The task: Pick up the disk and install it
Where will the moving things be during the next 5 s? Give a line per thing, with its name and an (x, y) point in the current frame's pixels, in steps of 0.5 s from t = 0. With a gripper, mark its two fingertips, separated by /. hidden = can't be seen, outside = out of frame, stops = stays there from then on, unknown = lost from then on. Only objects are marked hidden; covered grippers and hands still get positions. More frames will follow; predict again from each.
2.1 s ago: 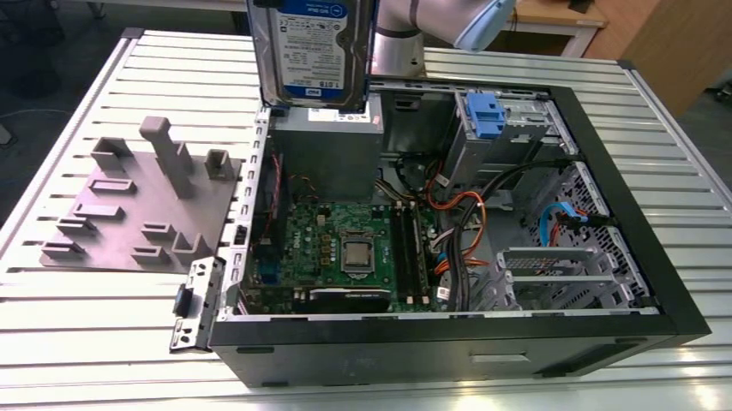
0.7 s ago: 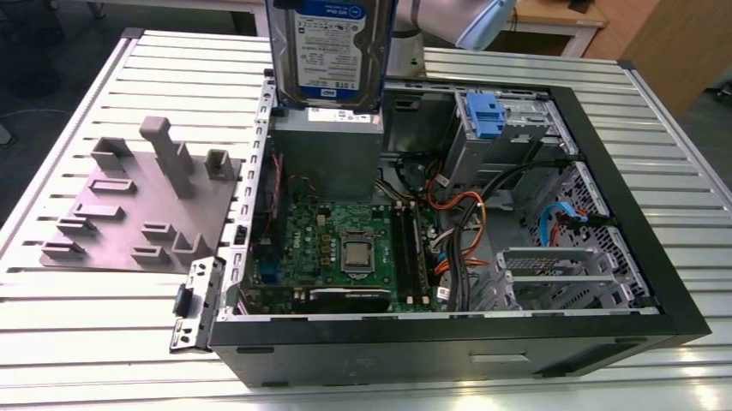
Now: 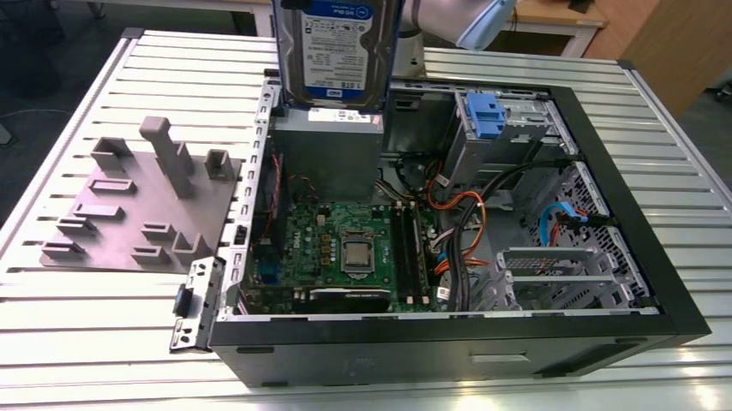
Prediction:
hard disk in blue caddy: (337, 40) (342, 40) (347, 40) (352, 40) (357, 40) (362, 40) (366, 40) (370, 41) (373, 41) (376, 41) (379, 41)
gripper: outside/(300, 7) outside/(305, 7) outside/(311, 8) outside/(316, 8) outside/(321, 8) outside/(325, 9) outside/(331, 9) outside/(335, 9) outside/(338, 9) outside/(342, 10) outside/(346, 10)

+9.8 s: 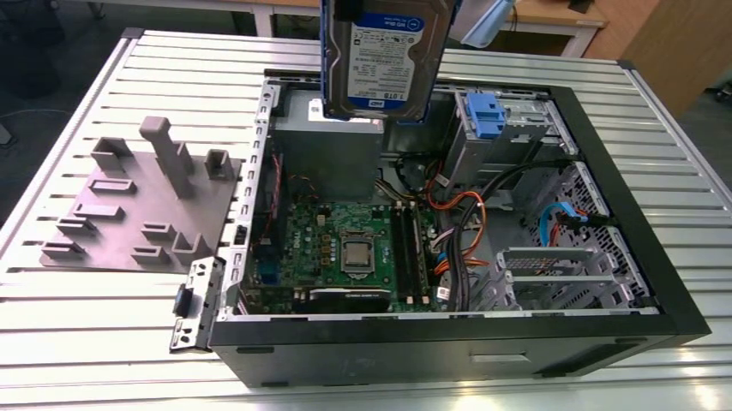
hard disk in blue caddy: (384, 49) (385, 52) (385, 54) (385, 57) (387, 63) (389, 71) (389, 72) (389, 74) (390, 75) (391, 83) (400, 91)
gripper: (351, 2)/(350, 18) (351, 2)/(350, 18) (351, 3)/(350, 20) (351, 9)/(350, 27) (352, 18)/(350, 37) (352, 26)/(351, 46) (352, 28)/(351, 48) (352, 28)/(351, 48) (352, 29)/(351, 49) (352, 39)/(351, 59) (356, 50)/(355, 72)

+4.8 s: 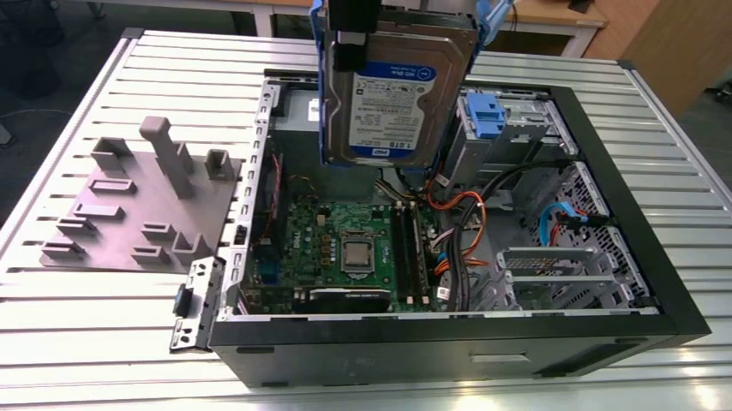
hard disk in blue caddy: (392, 88) (411, 97) (434, 102) (460, 105) (463, 111) (469, 131) (476, 147) (484, 158) (497, 165) (510, 172) (523, 180)
gripper: (353, 46)/(352, 67) (364, 55)/(363, 77) (393, 59)/(394, 81) (419, 62)/(421, 84) (424, 70)/(426, 93) (426, 87)/(429, 112) (429, 106)/(432, 133) (437, 114)/(441, 142) (455, 119)/(461, 146) (479, 125)/(485, 153) (488, 136)/(495, 164)

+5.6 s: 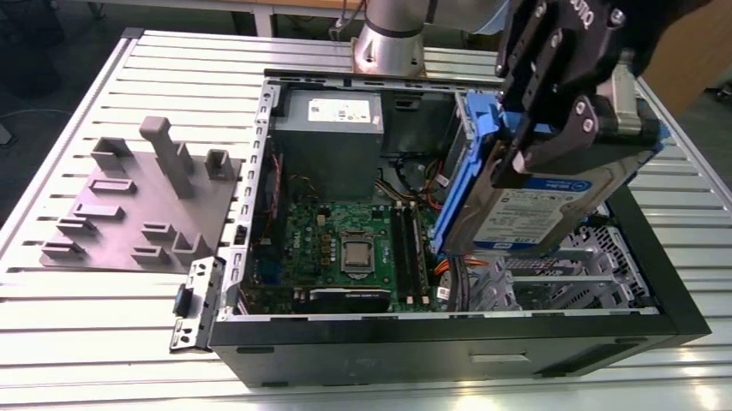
hard disk in blue caddy: (539, 188) (560, 193) (581, 197) (599, 201) (613, 203) (620, 205) (624, 205) (623, 206) (621, 208) stops
gripper: (501, 149)/(509, 178) (521, 156)/(531, 185) (546, 160)/(557, 189) (568, 164)/(580, 192) (587, 168)/(600, 196) (596, 170)/(609, 198) (596, 170)/(609, 199) (596, 170)/(609, 199) (594, 174)/(607, 202) (590, 177)/(604, 205) (586, 179)/(600, 207)

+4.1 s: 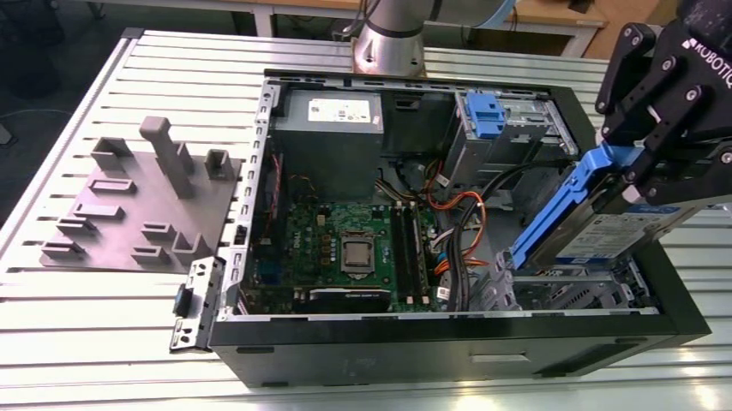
hard disk in blue caddy: (620, 209) (618, 210) (615, 212) (613, 213) (611, 214) (609, 216) (608, 218) (606, 219) (605, 220) (576, 245) (540, 277)
gripper: (593, 175)/(607, 203) (590, 178)/(604, 206) (586, 179)/(600, 207) (584, 180)/(597, 208) (582, 181)/(595, 209) (580, 184)/(593, 212) (579, 187)/(592, 214) (577, 190)/(589, 217) (576, 191)/(588, 218) (576, 191)/(588, 218) (571, 192)/(586, 227)

